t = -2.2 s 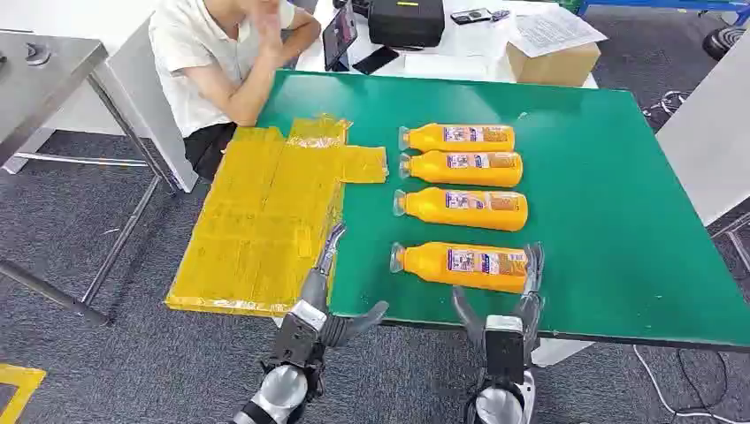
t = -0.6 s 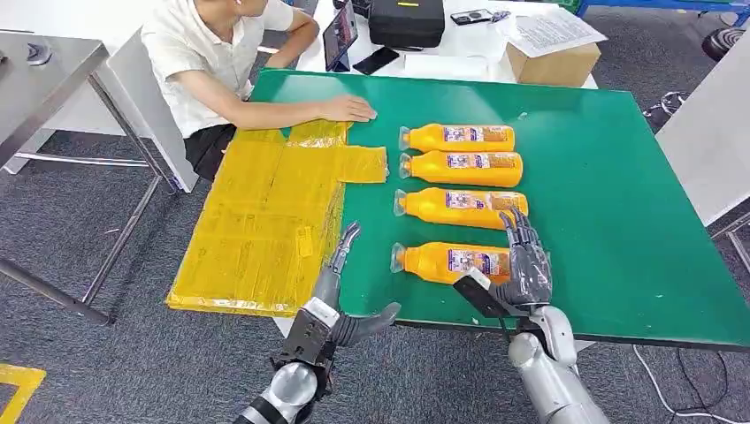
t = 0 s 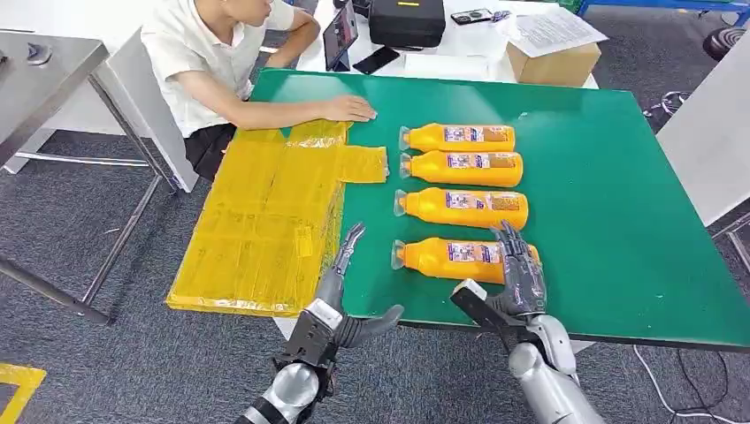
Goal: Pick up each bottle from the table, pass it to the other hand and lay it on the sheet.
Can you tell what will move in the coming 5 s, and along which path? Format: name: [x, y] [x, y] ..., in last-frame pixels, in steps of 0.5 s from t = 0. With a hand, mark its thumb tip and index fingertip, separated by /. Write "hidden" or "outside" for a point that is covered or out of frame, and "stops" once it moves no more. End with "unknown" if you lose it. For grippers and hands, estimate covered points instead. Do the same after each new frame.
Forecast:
orange detergent bottle: [469, 260] [466, 264] [466, 262] [466, 260] [466, 259] [468, 257] [467, 255] [452, 254] [429, 253] [398, 257] [372, 265]
left robot hand: [401, 308]/[362, 225] [402, 308]/[363, 225] [403, 307]/[364, 223] [403, 305]/[364, 222] [403, 305]/[364, 221] [399, 304]/[360, 221] [393, 304]/[352, 222] [387, 314]/[351, 237] [382, 331]/[354, 260] [382, 322]/[351, 251] [380, 307]/[348, 236]
right robot hand: [469, 286]/[495, 227] [480, 289]/[510, 233] [484, 287]/[516, 233] [483, 283]/[512, 230] [482, 282]/[505, 233] [485, 281]/[505, 239] [486, 282]/[503, 244] [472, 290]/[489, 250] [451, 302]/[469, 257] [418, 310]/[437, 261] [389, 318]/[408, 266]

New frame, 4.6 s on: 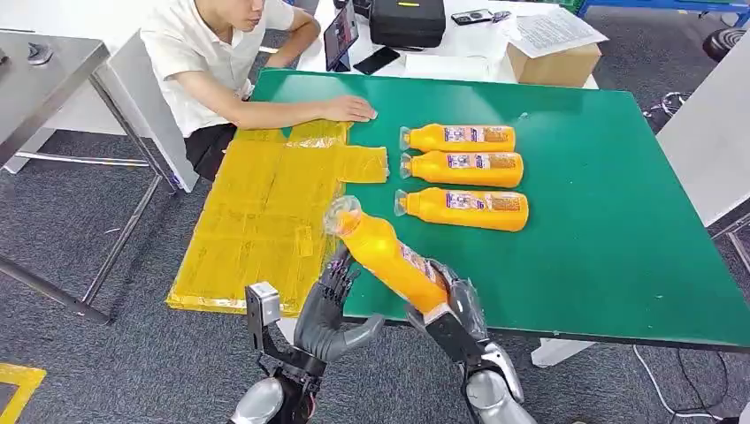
orange detergent bottle: [391, 258] [367, 267] [348, 274] [345, 266] [325, 253] [309, 244] [311, 233] [322, 257] [330, 268] stops
orange detergent bottle: [463, 208] [463, 208] [463, 208] [463, 208] [463, 208] [463, 208] [463, 208] [463, 208] [463, 208] [463, 208] [478, 213]
left robot hand: [382, 319]/[350, 247] [379, 304]/[348, 233] [375, 291]/[341, 226] [360, 283]/[319, 239] [346, 268]/[298, 224] [334, 257]/[283, 215] [328, 257]/[311, 204] [350, 276]/[341, 228] [355, 282]/[348, 230] [356, 280]/[351, 229] [375, 296]/[369, 223]
right robot hand: [411, 312]/[430, 261] [383, 320]/[403, 268] [359, 329]/[379, 270] [350, 335]/[373, 258] [397, 322]/[423, 243] [519, 303]/[573, 231] [582, 298]/[655, 231] [576, 296]/[643, 231] [561, 290]/[620, 227] [552, 288]/[607, 226] [551, 293]/[606, 232]
human hand: [359, 103]/[376, 115] [359, 103]/[376, 115] [359, 103]/[376, 115] [359, 103]/[376, 115] [359, 103]/[376, 115] [359, 103]/[376, 115] [359, 103]/[376, 115] [359, 103]/[376, 115] [359, 103]/[376, 115] [377, 141]/[384, 158] [409, 187]/[411, 207]

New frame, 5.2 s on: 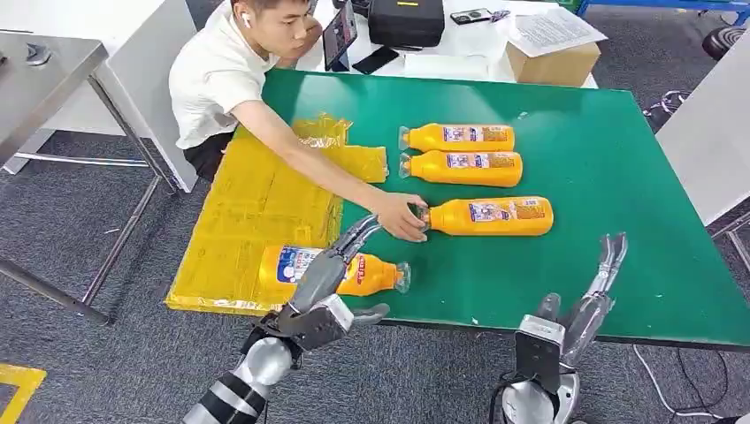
orange detergent bottle: [332, 269] [332, 269] [326, 253] [300, 173] [293, 113] stops
orange detergent bottle: [488, 217] [497, 266] [495, 266] [495, 266] [495, 266] [495, 264] [495, 261] [487, 256] [478, 251] [445, 254] [395, 261]
left robot hand: [387, 308]/[380, 218] [391, 307]/[353, 201] [396, 340]/[365, 231] [399, 345]/[369, 234] [403, 348]/[376, 235] [403, 341]/[381, 234] [404, 343]/[384, 238] [399, 335]/[374, 237] [393, 325]/[361, 234] [387, 318]/[351, 237] [381, 314]/[343, 242]
right robot hand: [552, 296]/[607, 237] [519, 299]/[582, 232] [484, 305]/[529, 248] [503, 303]/[535, 246] [515, 295]/[543, 236] [513, 293]/[546, 238] [509, 290]/[542, 242] [508, 289]/[534, 244] [507, 289]/[524, 246] [476, 296]/[491, 250] [427, 307]/[442, 255]
human hand: [424, 205]/[427, 225] [430, 240]/[422, 262] [383, 225]/[377, 241] [331, 169]/[321, 185] [331, 113]/[323, 126] [344, 153]/[341, 163] stops

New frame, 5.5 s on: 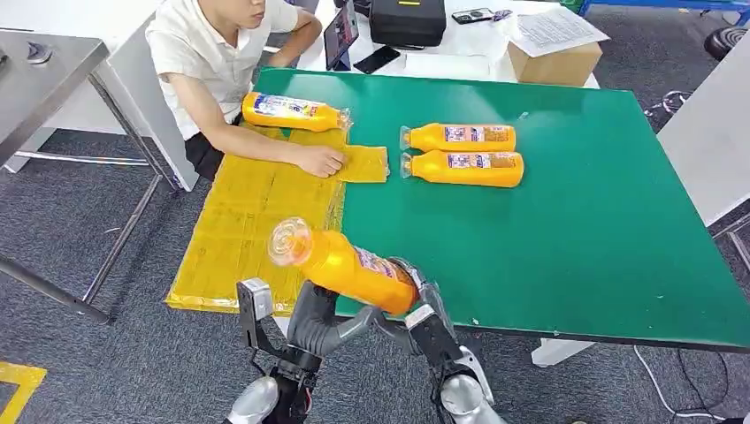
orange detergent bottle: [346, 268] [346, 268] [341, 268] [325, 265] [300, 258] [276, 250] [298, 251] [299, 242] [303, 238] [308, 239] [312, 240]
orange detergent bottle: [463, 167] [463, 167] [463, 167] [463, 167] [463, 167] [463, 167] [463, 167] [463, 167] [463, 167] [465, 196] [467, 231]
left robot hand: [375, 309]/[334, 248] [374, 307]/[332, 247] [369, 299]/[329, 244] [355, 283]/[321, 237] [333, 275]/[291, 232] [306, 269]/[267, 227] [311, 277]/[306, 223] [314, 262]/[311, 216] [322, 246]/[317, 211] [347, 263]/[338, 210] [376, 288]/[362, 211]
right robot hand: [377, 319]/[393, 260] [376, 320]/[389, 259] [369, 321]/[382, 260] [346, 324]/[363, 260] [365, 314]/[403, 247] [445, 294]/[505, 235] [541, 295]/[586, 243] [534, 290]/[568, 236] [515, 284]/[543, 232] [512, 287]/[539, 235] [511, 290]/[540, 239]
human hand: [345, 156]/[342, 165] [345, 156]/[342, 165] [345, 156]/[342, 165] [345, 156]/[342, 165] [346, 157]/[344, 166] [367, 157]/[364, 168] [412, 154]/[407, 169] [421, 153]/[416, 169] [421, 153]/[415, 169] [420, 178]/[414, 195] [419, 210]/[412, 228]

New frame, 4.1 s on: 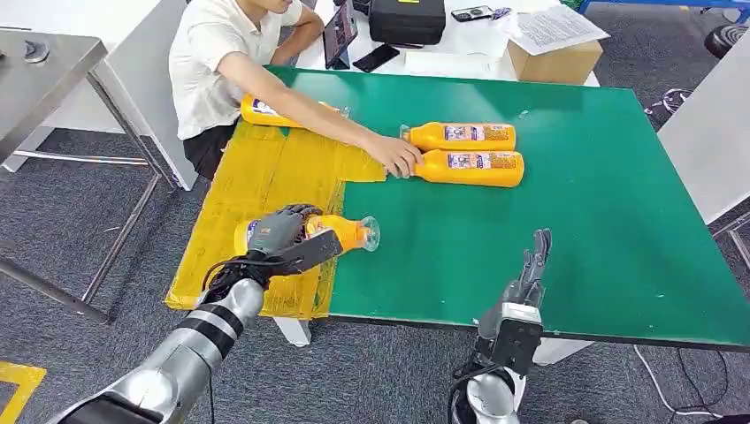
orange detergent bottle: [305, 238] [309, 239] [313, 241] [314, 241] [304, 211] [296, 179] [295, 160] [294, 141] [294, 134] stops
orange detergent bottle: [463, 167] [465, 203] [468, 238] [469, 258] [469, 262] [467, 261] [465, 259] [463, 256] [459, 253] [455, 249] [434, 251]
left robot hand: [325, 244]/[319, 210] [353, 268]/[343, 210] [381, 292]/[367, 211] [397, 305]/[365, 207] [414, 320]/[379, 215] [427, 328]/[396, 222] [431, 328]/[401, 222] [435, 328]/[407, 222] [438, 328]/[411, 222] [440, 329]/[415, 222] [416, 315]/[383, 215]
right robot hand: [512, 283]/[539, 232] [512, 287]/[540, 236] [511, 291]/[540, 240] [480, 296]/[525, 241] [471, 304]/[511, 246] [476, 303]/[506, 245] [472, 294]/[503, 236] [468, 285]/[499, 228] [466, 279]/[494, 227] [465, 276]/[488, 231] [454, 286]/[469, 241]
human hand: [421, 153]/[415, 169] [420, 185]/[413, 201] [419, 216]/[412, 234] [412, 218]/[406, 240] [376, 200]/[367, 216] [342, 192]/[332, 203] [319, 192]/[310, 202] [297, 192]/[289, 201] [287, 193]/[279, 201] [285, 195]/[277, 203] [280, 186]/[273, 196]

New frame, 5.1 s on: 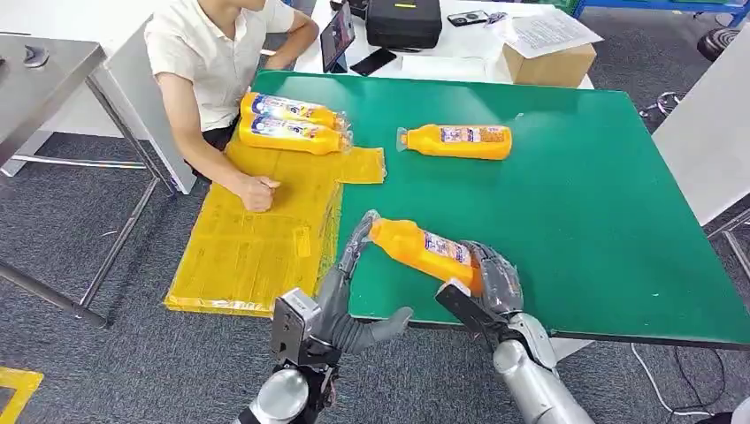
orange detergent bottle: [429, 252] [430, 234] [390, 246] [340, 266] [309, 276] [305, 271] [298, 266] [287, 253] [285, 244] stops
orange detergent bottle: [459, 138] [459, 138] [459, 138] [459, 138] [459, 138] [459, 138] [459, 138] [459, 138] [459, 181] [462, 230] [468, 255]
left robot hand: [410, 312]/[375, 213] [383, 323]/[347, 250] [372, 318]/[335, 252] [366, 309]/[328, 244] [351, 290]/[322, 234] [342, 287]/[319, 234] [329, 288]/[298, 237] [324, 273]/[277, 232] [309, 264]/[279, 221] [302, 256]/[288, 216] [308, 250]/[295, 220]
right robot hand: [451, 289]/[465, 244] [444, 279]/[470, 231] [415, 293]/[430, 241] [380, 314]/[379, 256] [348, 325]/[351, 263] [341, 330]/[347, 259] [329, 341]/[345, 254] [386, 332]/[402, 264] [510, 318]/[557, 251] [596, 308]/[664, 243] [599, 308]/[662, 248]
human hand: [279, 184]/[272, 194] [281, 190]/[274, 198] [283, 191]/[276, 200] [284, 192]/[277, 200] [285, 193]/[277, 202] [299, 185]/[297, 191] [379, 132]/[396, 120] [406, 137]/[427, 120] [408, 180]/[427, 162] [409, 226]/[429, 208] [405, 220]/[424, 209]

